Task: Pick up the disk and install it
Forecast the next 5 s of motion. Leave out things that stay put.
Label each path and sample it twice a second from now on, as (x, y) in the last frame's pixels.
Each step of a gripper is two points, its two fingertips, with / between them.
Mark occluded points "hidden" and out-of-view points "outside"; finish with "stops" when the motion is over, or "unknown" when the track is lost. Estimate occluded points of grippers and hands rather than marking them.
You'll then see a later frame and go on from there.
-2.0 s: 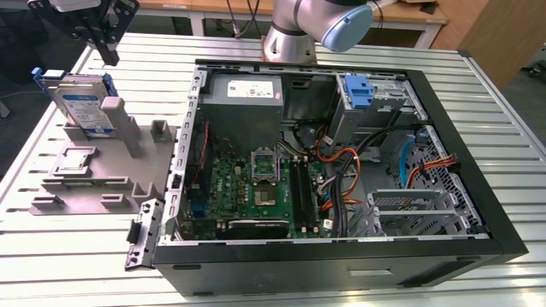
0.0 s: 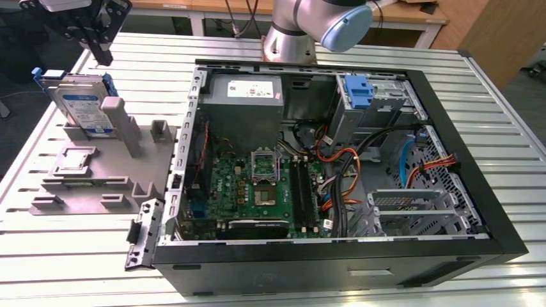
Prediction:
gripper: (110, 65)/(110, 65) (108, 65)/(108, 65) (106, 65)/(106, 65) (105, 65)/(104, 65) (103, 65)/(103, 65) (101, 65)/(101, 65) (101, 65)/(100, 65) stops

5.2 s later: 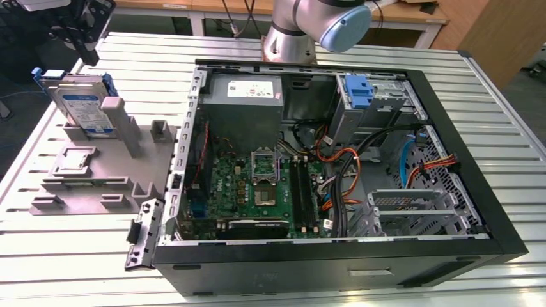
gripper: (96, 65)/(96, 65) (95, 65)/(95, 65) (85, 65)/(84, 65) (81, 61)/(81, 61) (72, 61)/(72, 61) (61, 61)/(61, 61) (50, 62)/(50, 62) stops

